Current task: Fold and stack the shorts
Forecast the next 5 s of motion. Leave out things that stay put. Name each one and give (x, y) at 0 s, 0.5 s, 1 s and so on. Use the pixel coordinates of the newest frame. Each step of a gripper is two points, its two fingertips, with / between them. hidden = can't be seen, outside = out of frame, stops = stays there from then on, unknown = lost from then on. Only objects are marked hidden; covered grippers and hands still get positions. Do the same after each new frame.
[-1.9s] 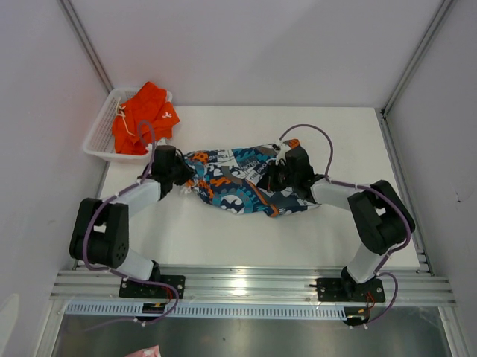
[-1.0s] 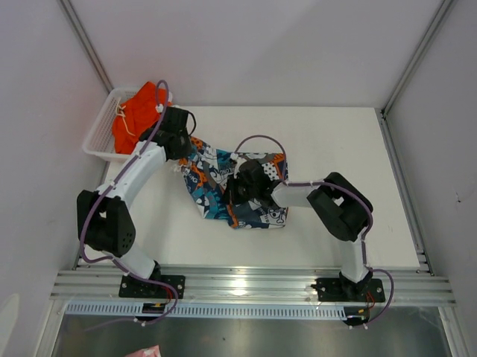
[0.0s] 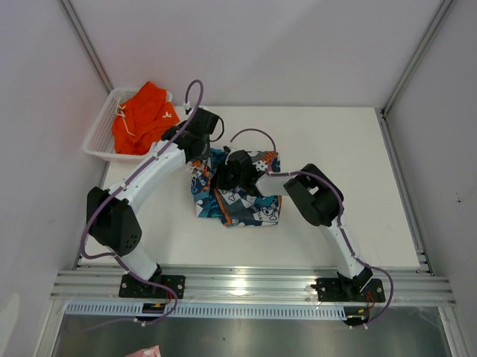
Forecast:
multicolour patterned shorts: (237, 188) (237, 188) (238, 187) (240, 184) (241, 181) (242, 181) (243, 183) (246, 187) (251, 187) stops
robot's left gripper: (198, 155)/(199, 155) (197, 155)/(198, 155) (199, 155)/(201, 155) (213, 154)/(214, 154) (224, 149)/(225, 149) (233, 158)/(234, 158) (249, 166)/(250, 166) (252, 169)/(253, 170) (259, 169)/(262, 170) (275, 175)/(299, 181) (230, 167)/(255, 167)
robot's right gripper: (208, 185)/(208, 185) (220, 164)/(220, 164) (214, 160)/(214, 160) (213, 161)/(213, 161) (271, 146)/(271, 146) (265, 190)/(265, 190) (255, 203)/(255, 203) (271, 192)/(271, 192) (296, 193)/(296, 193) (303, 194)/(303, 194) (281, 187)/(296, 196)

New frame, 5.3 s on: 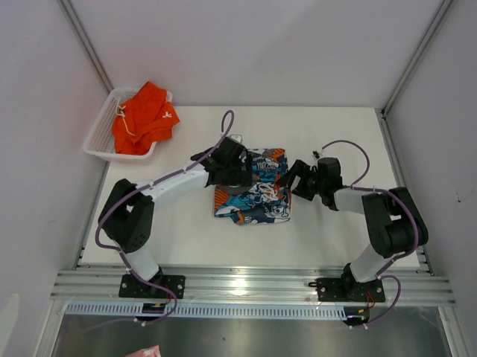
multicolour patterned shorts: (253, 187) (253, 188) (253, 191) (254, 196) (254, 195) (254, 192) (253, 188) (304, 194) (358, 202) (373, 207) (379, 208)
robot's left gripper: (225, 181)/(249, 182) (231, 193)/(253, 196) (256, 207)/(279, 211) (226, 160)/(249, 158) (209, 186)/(232, 188) (200, 185)/(223, 185) (218, 186)/(226, 185) (271, 189)/(271, 189) (333, 210)/(333, 210) (355, 211)/(360, 212) (337, 217)/(354, 222)
robot's right gripper: (277, 182)/(292, 190) (269, 178)/(279, 183) (261, 162)/(267, 164) (282, 147)/(300, 155) (285, 201)/(304, 209) (268, 204)/(288, 209) (284, 198)/(284, 198) (325, 185)/(325, 185) (377, 189)/(377, 189) (403, 202)/(409, 206) (398, 176)/(417, 192)

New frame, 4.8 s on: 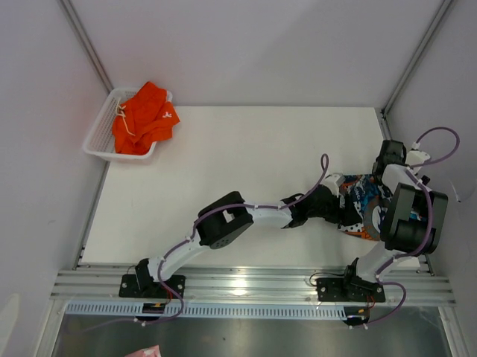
orange shorts: (142, 120) (142, 120) (142, 120) (142, 120) (143, 119) (146, 114) (166, 95) (174, 113) (188, 135) (155, 160) (221, 169)
robot's left gripper: (344, 216)/(362, 221) (318, 214)/(336, 218) (208, 143)/(227, 134) (151, 135)/(165, 119) (148, 132)/(152, 124) (134, 105)/(134, 105) (157, 55)/(157, 55) (148, 31)/(148, 31) (151, 73)/(151, 73) (169, 39)/(169, 39) (255, 100)/(276, 93)
robot's right gripper: (395, 186)/(414, 201) (377, 158)/(397, 175) (317, 158)/(338, 166) (290, 167)/(312, 171) (290, 168)/(311, 172) (287, 171)/(309, 174) (289, 172)/(311, 175) stops

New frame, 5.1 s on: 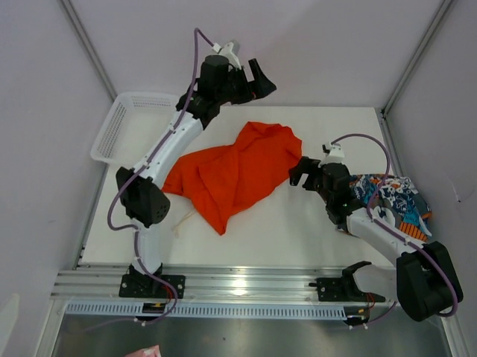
orange shorts: (233, 170) (234, 170) (234, 170) (236, 177) (249, 190) (267, 188) (268, 181) (268, 181) (268, 181) (268, 181) (268, 177)
robot's left gripper: (253, 94)/(275, 88) (178, 113)/(201, 103) (158, 166)/(178, 153) (150, 173)/(171, 159) (158, 181)/(179, 169) (175, 202)/(194, 193) (179, 214)/(197, 206) (184, 207)/(195, 201) (185, 204)/(194, 200) (185, 206)/(196, 201) (189, 206)/(193, 204)
robot's right gripper: (290, 170)/(312, 173) (244, 192)/(262, 188) (220, 228)/(237, 224) (219, 227)/(219, 227) (268, 142)/(268, 142) (275, 131)/(275, 131) (273, 127)/(273, 127) stops

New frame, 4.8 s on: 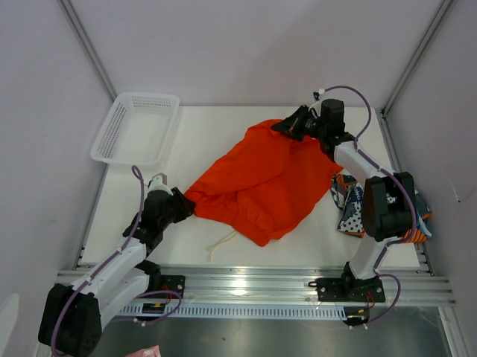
orange shorts: (268, 181) (267, 173) (240, 132) (235, 141) (222, 243) (252, 240) (250, 190) (250, 174) (250, 170) stops
robot's left gripper: (186, 206)/(194, 203) (192, 207)/(192, 207) (170, 114)/(170, 114) (99, 148)/(99, 148) (127, 130)/(127, 130) (187, 180)/(187, 180) (191, 125)/(212, 119) (175, 131)/(198, 123) (171, 171)/(192, 160) (171, 176)/(191, 165) (174, 180)/(193, 169)
robot's right gripper: (272, 128)/(272, 128) (272, 125)/(272, 125) (274, 66)/(274, 66) (348, 141)/(348, 141) (328, 137)/(328, 137) (295, 177)/(295, 177) (296, 103)/(301, 117) (302, 113)/(310, 126) (243, 194)/(257, 191) (251, 239)/(260, 230) (260, 254)/(268, 245)

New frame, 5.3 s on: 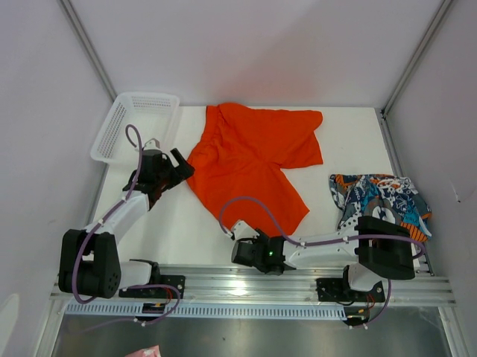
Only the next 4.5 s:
orange shorts: (250, 170) (252, 168) (256, 161) (259, 160) (261, 162) (263, 166) (265, 170) stops
robot's left gripper: (173, 180)/(192, 169) (174, 180)/(193, 169) (186, 192)/(201, 177) (193, 183)/(204, 166) (197, 171)/(204, 157) (192, 170)/(199, 159) (188, 162)/(192, 158) (181, 171)/(192, 157) (196, 187)/(205, 172) (205, 180)/(208, 168)
robot's right gripper: (260, 257)/(268, 247) (267, 250)/(267, 250) (280, 232)/(280, 232) (286, 236)/(286, 236) (286, 238)/(286, 238) (285, 251)/(285, 251) (286, 259)/(286, 259) stops

